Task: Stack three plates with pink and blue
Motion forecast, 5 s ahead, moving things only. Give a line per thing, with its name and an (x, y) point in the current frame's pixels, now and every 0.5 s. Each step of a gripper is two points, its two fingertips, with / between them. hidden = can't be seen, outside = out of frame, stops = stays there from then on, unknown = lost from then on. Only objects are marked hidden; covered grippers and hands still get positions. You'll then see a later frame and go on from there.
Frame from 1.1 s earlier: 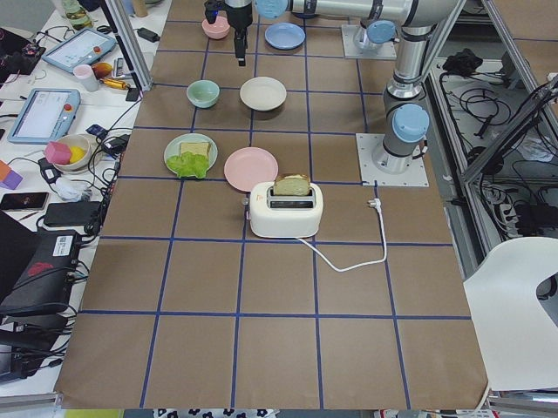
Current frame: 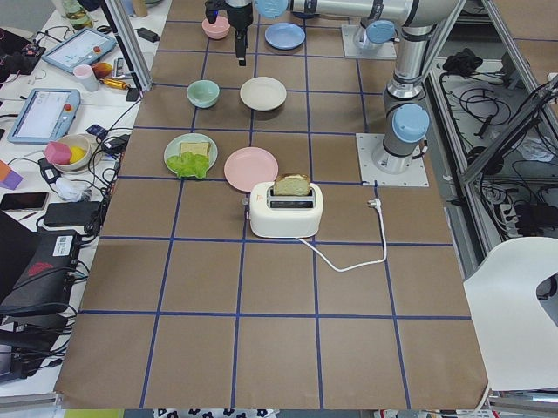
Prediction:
pink plate: (251, 169) (251, 169) (251, 169) (251, 169) (251, 169) (250, 166) (248, 163) (248, 145) (249, 117) (253, 103) (258, 97)
blue plate: (285, 36) (285, 36) hidden hidden (285, 36) (285, 36) (285, 36) (284, 31) (282, 24) hidden hidden
left gripper: (242, 66)/(242, 63) (243, 67)/(243, 63) (241, 85)/(241, 81) (240, 109)/(240, 105) (242, 140)/(242, 136) (245, 143)/(245, 139) (247, 145)/(247, 142) (248, 129)/(248, 125) (248, 99)/(248, 96) (252, 83)/(252, 79) (256, 75)/(256, 72)
right gripper: outside outside outside outside (282, 27)/(282, 23) (282, 27)/(282, 23) (283, 26)/(283, 23) (282, 22)/(282, 19) (281, 14)/(281, 12) outside outside

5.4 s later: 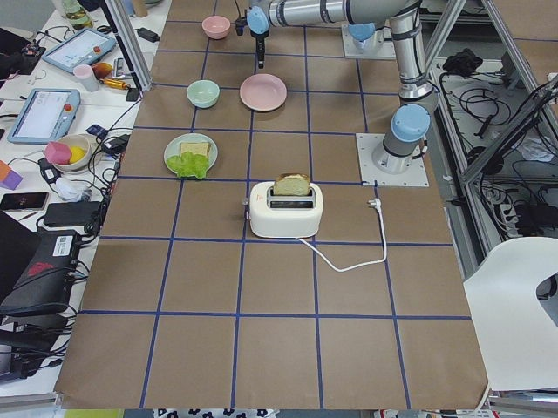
blue plate: hidden hidden (268, 24) (261, 44) (260, 63) (259, 78) (260, 82) (261, 86) (262, 88) stops
left gripper: (261, 68)/(261, 64) (253, 62)/(253, 59) (250, 59)/(250, 56) (256, 62)/(256, 58) stops
right gripper: outside outside (266, 13)/(266, 10) (259, 32)/(259, 29) (258, 52)/(258, 48) (257, 67)/(257, 63) stops

